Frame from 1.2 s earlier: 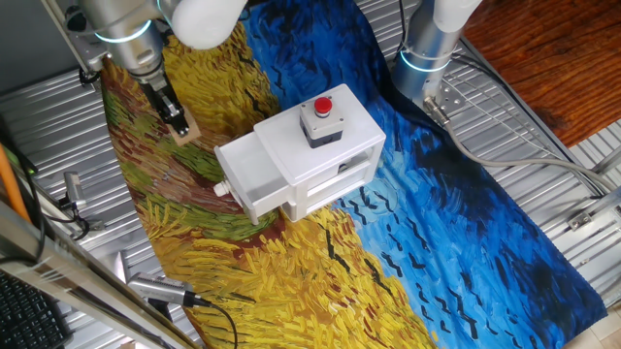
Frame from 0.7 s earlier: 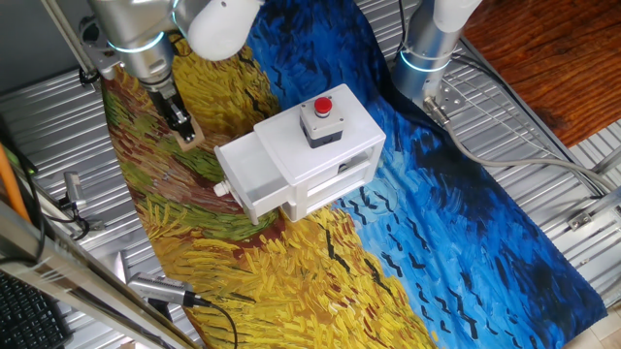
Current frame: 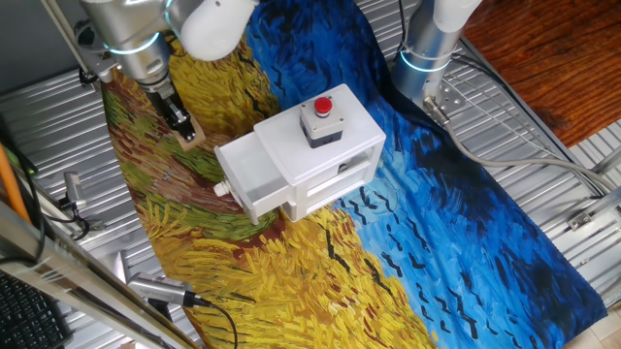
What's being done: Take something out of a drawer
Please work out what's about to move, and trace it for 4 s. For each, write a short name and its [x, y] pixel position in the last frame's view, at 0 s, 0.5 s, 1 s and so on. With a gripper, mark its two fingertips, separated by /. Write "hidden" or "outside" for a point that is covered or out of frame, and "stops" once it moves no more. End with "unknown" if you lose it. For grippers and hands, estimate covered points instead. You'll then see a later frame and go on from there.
gripper: [188, 139]/[175, 125] [188, 142]/[176, 127] [189, 147]/[177, 132] [194, 147]/[182, 132] [195, 147]/[183, 133] [195, 147]/[182, 132] [195, 143]/[178, 126] [196, 129]/[181, 115] [190, 125]/[186, 122]

